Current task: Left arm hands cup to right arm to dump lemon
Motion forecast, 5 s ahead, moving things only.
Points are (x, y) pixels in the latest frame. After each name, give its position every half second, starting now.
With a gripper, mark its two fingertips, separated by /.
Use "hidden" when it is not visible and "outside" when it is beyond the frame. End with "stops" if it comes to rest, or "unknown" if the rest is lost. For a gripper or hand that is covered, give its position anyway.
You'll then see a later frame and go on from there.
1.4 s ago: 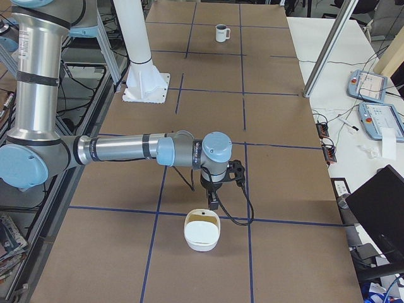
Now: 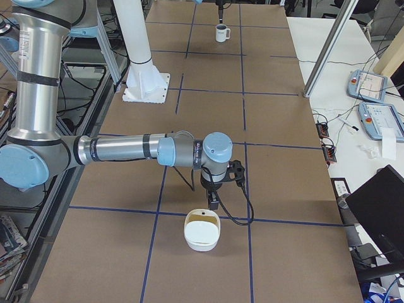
white mug: (222, 33) (221, 33) (221, 33) (221, 33) (224, 31) (227, 29) (229, 29) (226, 36) (225, 43) (226, 48) (227, 53)
robot's left gripper: (221, 20)/(220, 25) (220, 24)/(219, 29) (219, 27)/(219, 30) (220, 29)/(220, 29) (221, 27)/(221, 27) (223, 23)/(223, 23) (226, 24)/(226, 24) (221, 32)/(222, 32) (220, 38)/(220, 38) (220, 44)/(220, 44) (221, 48)/(221, 48)
robot's right gripper: (207, 185)/(211, 206) (207, 185)/(211, 206) (207, 185)/(211, 206) (207, 185)/(211, 206) (212, 179)/(217, 200) (226, 157)/(235, 175) (239, 128)/(252, 142) (238, 96)/(252, 106) (229, 77)/(242, 85) (222, 63)/(234, 70) (212, 59)/(223, 66)

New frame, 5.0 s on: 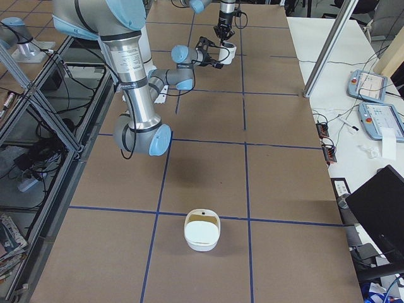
white mug: (227, 54) (223, 55) (218, 56) (215, 57) (213, 56) (212, 56) (212, 56) (216, 64) (223, 81) (230, 98) (223, 119)
robot's left gripper: (221, 48)/(221, 49) (217, 51)/(217, 51) (212, 52)/(212, 52) (209, 52)/(209, 52) (208, 51)/(209, 51) (204, 46)/(210, 49) (205, 34)/(216, 38) (206, 35)/(213, 41) (209, 33)/(210, 41) (210, 30)/(210, 38) (214, 30)/(213, 37)
robot's right gripper: (212, 59)/(223, 66) (209, 60)/(220, 66) (209, 59)/(220, 65) (209, 59)/(220, 65) (208, 57)/(219, 63) (207, 55)/(217, 61) (207, 56)/(217, 62) (210, 58)/(220, 64) (221, 74)/(230, 80) (228, 96)/(236, 104) (219, 118)/(226, 129)

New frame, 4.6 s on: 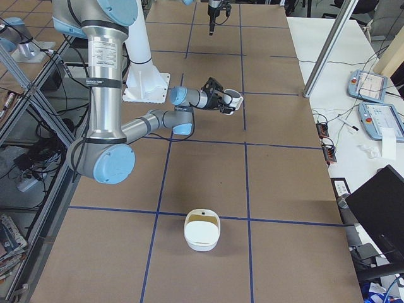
white mug: (232, 101) (221, 123) (210, 149) (198, 177) (190, 196) (196, 192) (202, 188) (203, 191) (203, 193) stops
robot's right gripper: (227, 101)/(235, 109) (217, 121)/(224, 132) (203, 150)/(210, 165) (190, 177)/(196, 196) (192, 182)/(195, 202) (198, 176)/(200, 192) (203, 177)/(203, 189) (205, 184)/(205, 189) (206, 189)/(205, 187) stops

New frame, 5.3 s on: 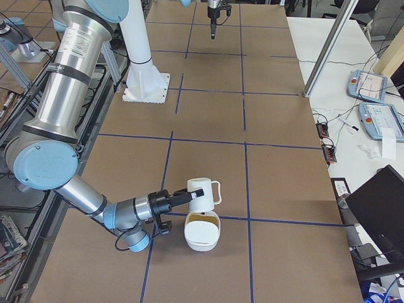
white mug: (202, 195) (203, 196) (204, 192) (204, 188) (204, 184) (213, 172) (223, 157) (235, 137) (247, 116) (250, 99) (242, 88)
robot's left gripper: (213, 34)/(212, 41) (213, 34)/(212, 42) (213, 34)/(212, 42) (213, 34)/(212, 41) (213, 35)/(212, 42) (213, 35)/(212, 42) (213, 35)/(212, 42) (213, 35)/(212, 42) (213, 36)/(213, 43) (215, 37)/(216, 45) (218, 39)/(221, 46)
robot's right gripper: (205, 191)/(204, 188) (205, 188)/(206, 195) (203, 186)/(204, 200) (206, 175)/(207, 193) (206, 170)/(208, 189) (210, 167)/(214, 188) (220, 152)/(228, 170) (232, 132)/(242, 146) (242, 113)/(254, 124) (245, 96)/(255, 106) (235, 81)/(243, 89)

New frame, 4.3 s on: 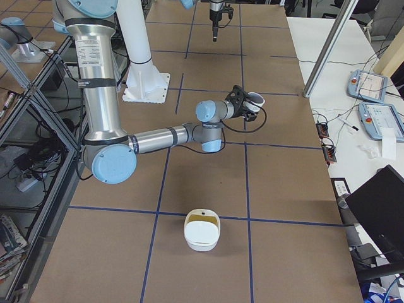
white mug: (254, 104) (245, 93) (237, 82) (231, 75) (229, 75) (229, 72) (227, 70) stops
robot's left gripper: (214, 36)/(214, 44) (216, 38)/(218, 46) (219, 39)/(224, 46) (221, 38)/(226, 45) (222, 39)/(228, 46) (224, 42)/(229, 49) (225, 46)/(230, 53) (223, 52)/(228, 59) (222, 55)/(226, 61) (221, 59)/(224, 63) (220, 61)/(223, 65)
robot's right gripper: (246, 103)/(257, 113) (239, 86)/(248, 95) (230, 77)/(237, 85) (227, 74)/(234, 82) (225, 74)/(231, 81) (226, 71)/(232, 78) (223, 70)/(229, 76) stops

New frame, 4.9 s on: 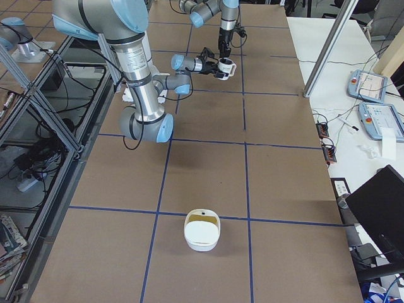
white mug: (225, 69) (225, 69) (225, 69) (225, 69) (225, 69) (226, 69) (234, 67) (242, 66) (243, 55) (239, 35) (232, 24)
robot's left gripper: (220, 61)/(223, 65) (221, 62)/(223, 65) (221, 63)/(222, 65) (221, 64)/(222, 64) (221, 64)/(222, 64) (221, 64)/(222, 64) (223, 65)/(223, 65) (235, 65)/(236, 66) (245, 51)/(246, 51) (240, 29)/(240, 29) (230, 17)/(230, 17)
robot's right gripper: (223, 69)/(228, 75) (223, 69)/(228, 75) (223, 69)/(228, 76) (222, 70)/(228, 77) (221, 71)/(228, 78) (221, 71)/(227, 78) (220, 71)/(227, 78) (220, 70)/(226, 77) (221, 68)/(227, 75) (230, 73)/(237, 81) (241, 82)/(248, 92)

